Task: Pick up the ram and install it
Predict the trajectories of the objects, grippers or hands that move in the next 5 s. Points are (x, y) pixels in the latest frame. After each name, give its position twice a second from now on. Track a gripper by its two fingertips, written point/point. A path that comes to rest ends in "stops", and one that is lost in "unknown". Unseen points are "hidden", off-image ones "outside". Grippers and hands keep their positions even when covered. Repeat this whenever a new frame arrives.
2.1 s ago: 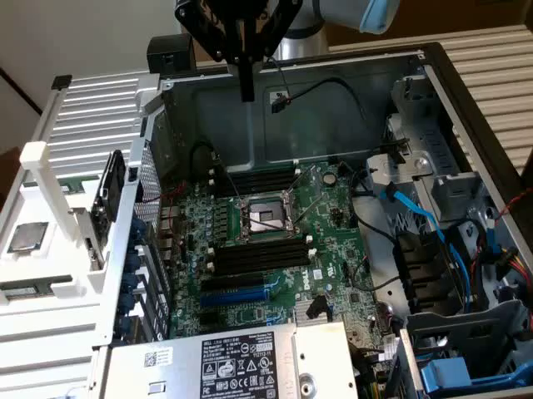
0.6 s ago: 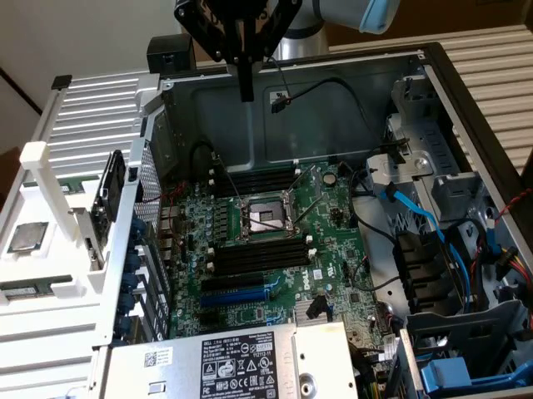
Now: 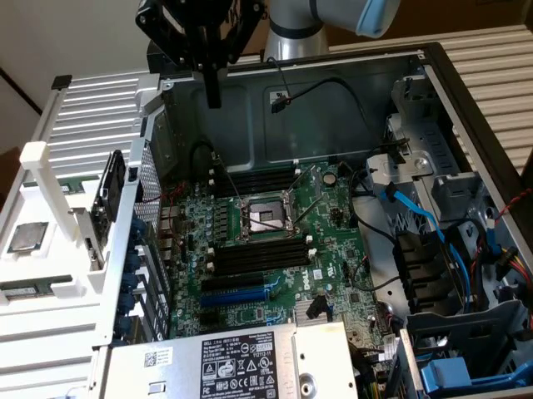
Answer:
black robot gripper: (215, 107)/(215, 105) (180, 113)/(181, 111) (153, 117)/(155, 115) (132, 121)/(134, 117) (108, 125)/(111, 121) (85, 129)/(89, 125) (62, 133)/(66, 129) (39, 137)/(43, 133) (19, 140)/(23, 136) (3, 142)/(8, 138) outside

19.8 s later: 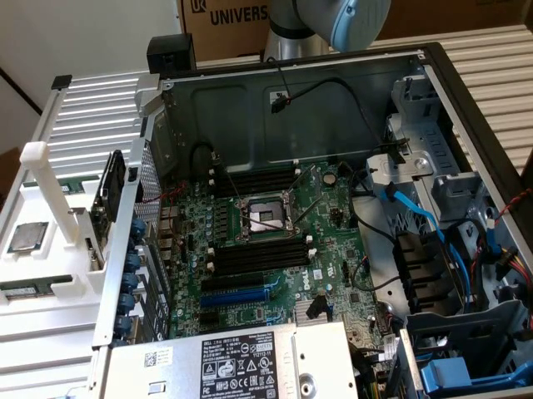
black robot gripper: outside (0, 217)/(3, 211) (0, 224)/(3, 218) (3, 231)/(6, 225) (7, 237)/(10, 231) (9, 241)/(12, 235) (12, 248)/(15, 243) (13, 253)/(17, 244) (13, 259)/(21, 242) (16, 264)/(24, 247) (19, 270)/(27, 252)

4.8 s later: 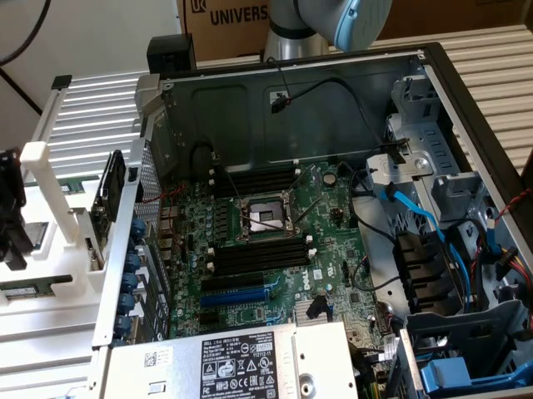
black robot gripper: (18, 268)/(26, 250) (20, 272)/(28, 254) (21, 276)/(29, 258) (22, 278)/(29, 261) (24, 282)/(32, 265) (27, 286)/(35, 268) (30, 290)/(37, 271) (32, 291)/(39, 273) stops

